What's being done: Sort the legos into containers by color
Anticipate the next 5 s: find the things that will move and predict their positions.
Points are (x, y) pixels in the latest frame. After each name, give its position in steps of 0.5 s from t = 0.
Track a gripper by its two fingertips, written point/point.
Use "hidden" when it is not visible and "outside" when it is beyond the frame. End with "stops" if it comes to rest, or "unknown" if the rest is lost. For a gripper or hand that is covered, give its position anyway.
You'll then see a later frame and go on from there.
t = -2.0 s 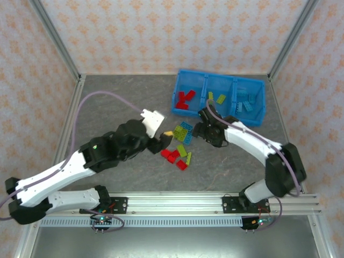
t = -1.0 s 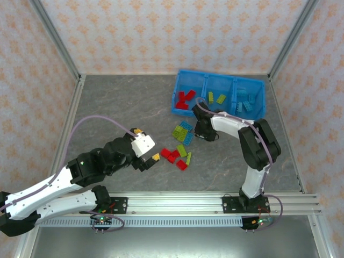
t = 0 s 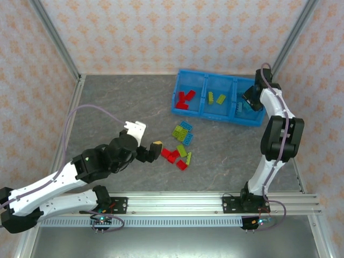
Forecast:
thin green brick: (189, 158) (189, 158) (189, 158) (198, 140) (208, 122) (217, 104) stops
robot's left gripper: (139, 133)/(159, 142) (142, 138)/(162, 143) (145, 140)/(164, 149) (148, 143)/(167, 153) (148, 143)/(167, 153) (140, 144)/(161, 148) (149, 156)/(168, 153) (161, 153)/(173, 143) (167, 151)/(175, 143) (160, 154)/(171, 144) (165, 155)/(173, 148)
robot's right gripper: (246, 98)/(252, 105) (222, 105)/(234, 113) (188, 159)/(202, 161) (188, 159)/(195, 160) (200, 146)/(202, 146) (216, 101)/(221, 103) (209, 107)/(220, 111) (211, 131)/(226, 136) (211, 132)/(227, 137) (212, 132)/(228, 137) (213, 133)/(230, 139)

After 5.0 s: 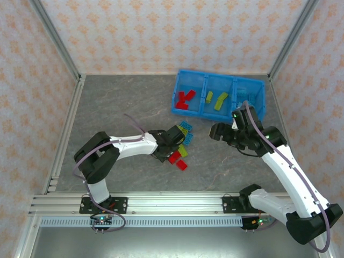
blue rectangular brick: (188, 139) (188, 139) (188, 139) (188, 139) (188, 139) (188, 140) (189, 140) (199, 144) hidden hidden hidden
robot's left gripper: (165, 155)/(173, 148) (168, 145)/(173, 141) (186, 88)/(191, 87) (182, 91)/(192, 90) (150, 104)/(162, 107) (126, 126)/(141, 135) (121, 126)/(139, 137) (124, 129)/(142, 144) (125, 129)/(142, 144) (126, 130)/(143, 145) (128, 131)/(145, 148)
robot's right gripper: (213, 133)/(230, 139) (197, 146)/(213, 150) (204, 139)/(220, 145) (207, 139)/(223, 145) (194, 140)/(209, 146) (184, 139)/(197, 144) (188, 140)/(195, 143) (199, 146)/(203, 147) (215, 130)/(218, 131) (247, 97)/(249, 98) (240, 97)/(247, 102)

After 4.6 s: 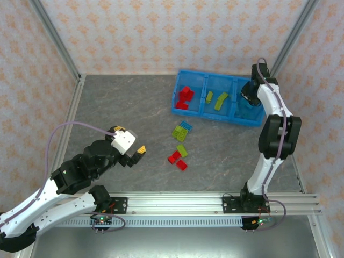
green rectangular brick: (182, 150) (182, 151) (182, 151) (182, 151) (191, 150) (206, 126) (217, 95) (216, 96) stops
robot's left gripper: (126, 130)/(143, 146) (128, 131)/(145, 148) (132, 133)/(148, 151) (134, 134)/(150, 152) (136, 134)/(151, 153) (142, 140)/(154, 161) (135, 135)/(149, 155) (133, 130)/(152, 143) (148, 152)/(166, 149) (162, 161)/(174, 157) (164, 162)/(172, 159)
robot's right gripper: (245, 96)/(249, 99) (234, 100)/(242, 105) (186, 148)/(198, 148) (176, 149)/(189, 149) (188, 149)/(192, 149) (208, 123)/(212, 125) (218, 87)/(225, 90) (211, 106)/(223, 110) (202, 153)/(215, 155) (205, 154)/(219, 156) (205, 155)/(219, 157)

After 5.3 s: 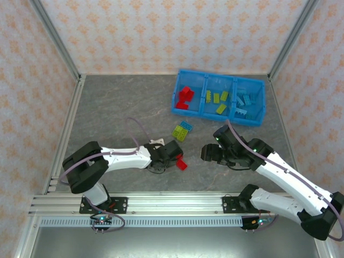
red brick: (182, 165) (182, 165) (182, 165) (182, 165) (182, 165) hidden hidden hidden (188, 100) (191, 106) (191, 106)
robot's left gripper: (164, 162)/(170, 160) (175, 128)/(180, 126) (186, 89)/(191, 89) (182, 91)/(192, 92) (151, 128)/(162, 136) (143, 149)/(155, 167) (146, 151)/(156, 171) (129, 139)/(146, 155) (123, 136)/(142, 150) (128, 136)/(150, 143) (164, 149)/(183, 147)
robot's right gripper: (204, 154)/(219, 157) (207, 145)/(221, 149) (213, 143)/(227, 148) (213, 143)/(227, 148) (181, 162)/(196, 158) (177, 169)/(187, 164) (180, 160)/(185, 158) (193, 101)/(198, 101) (184, 88)/(194, 89) (200, 98)/(215, 100) (216, 137)/(234, 140)

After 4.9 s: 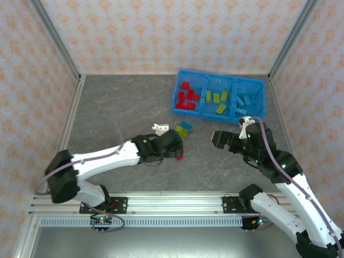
small red brick: (178, 156) hidden hidden hidden (172, 152) (172, 151) hidden hidden (180, 101) stops
robot's left gripper: (158, 147)/(178, 146) (175, 155)/(188, 151) (175, 158)/(185, 154) (167, 145)/(182, 142) (167, 149)/(175, 149) (171, 143)/(178, 143) (183, 90)/(189, 89) (178, 87)/(191, 87) (136, 109)/(153, 113) (115, 125)/(137, 137) (116, 126)/(138, 139)
robot's right gripper: (215, 134)/(233, 138) (216, 139)/(234, 142) (216, 141)/(235, 145) (216, 141)/(234, 146) (216, 142)/(234, 147) (206, 150)/(223, 155) (209, 148)/(226, 154) (213, 146)/(230, 152) (185, 140)/(204, 142) (174, 138)/(191, 136) (181, 137)/(190, 137)

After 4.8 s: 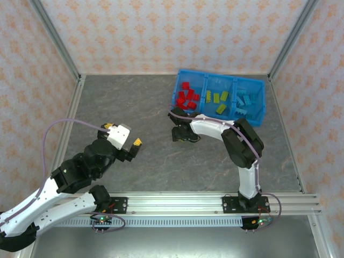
green rectangular brick: (182, 136) hidden hidden hidden (212, 95) stops
robot's left gripper: (116, 126)/(138, 139) (119, 127)/(140, 141) (132, 135)/(148, 153) (136, 138)/(150, 157) (136, 139)/(150, 158) (134, 138)/(149, 157) (135, 138)/(149, 157) (135, 138)/(149, 157) (134, 138)/(148, 157) (131, 137)/(146, 155) (131, 136)/(146, 154)
robot's right gripper: (177, 137)/(190, 136) (189, 140)/(194, 140) (204, 121)/(209, 123) (214, 91)/(221, 94) (207, 97)/(218, 102) (175, 128)/(188, 131) (175, 130)/(182, 131) (182, 134)/(187, 135) (218, 96)/(222, 98) (217, 81)/(225, 84) (210, 96)/(220, 101)

